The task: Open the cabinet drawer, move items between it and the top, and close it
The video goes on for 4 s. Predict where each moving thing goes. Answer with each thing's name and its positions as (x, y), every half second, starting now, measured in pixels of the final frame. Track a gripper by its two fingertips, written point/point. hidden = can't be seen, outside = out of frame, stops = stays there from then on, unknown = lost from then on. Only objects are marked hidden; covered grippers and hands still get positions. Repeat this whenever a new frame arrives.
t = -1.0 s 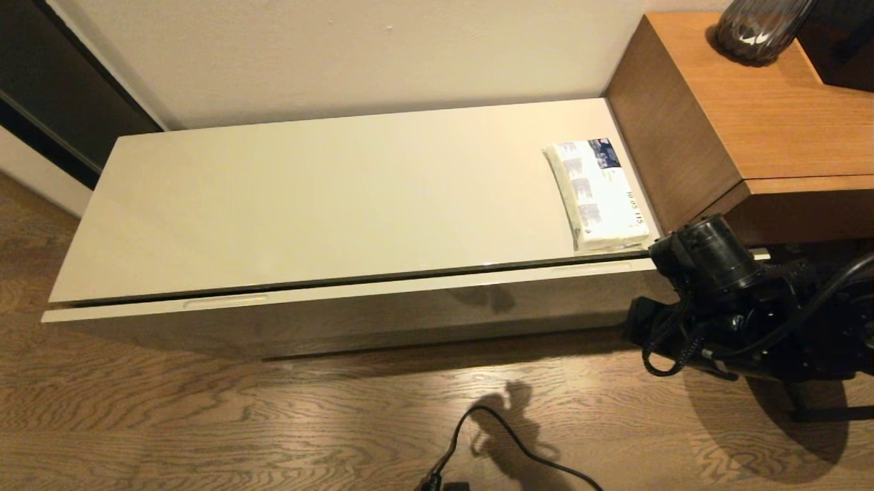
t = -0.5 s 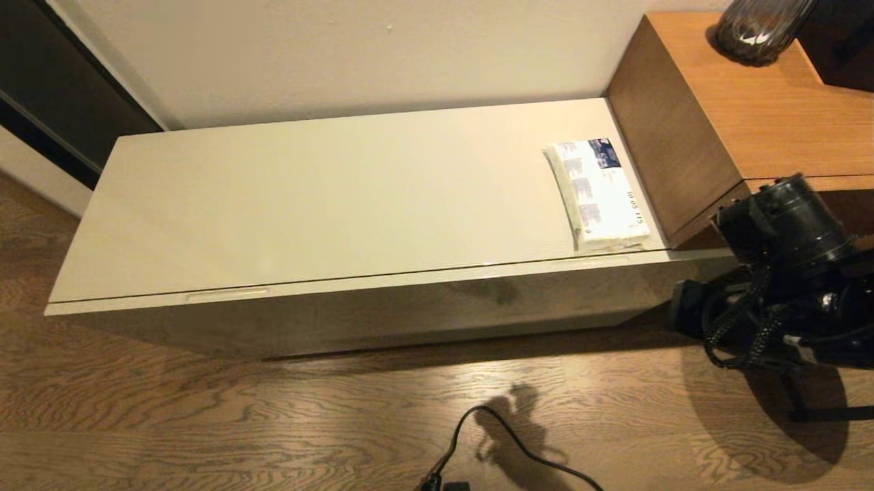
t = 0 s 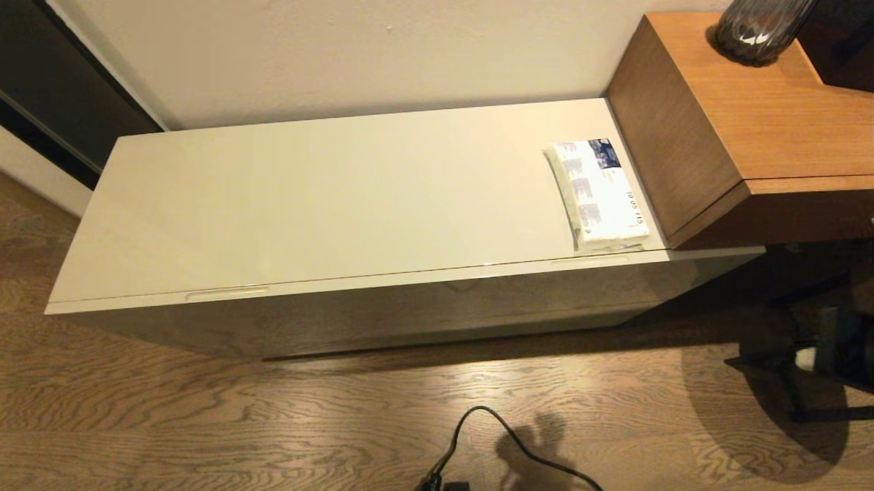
robot's right gripper: (799, 363)/(802, 364) outside outside outside outside outside outside outside outside

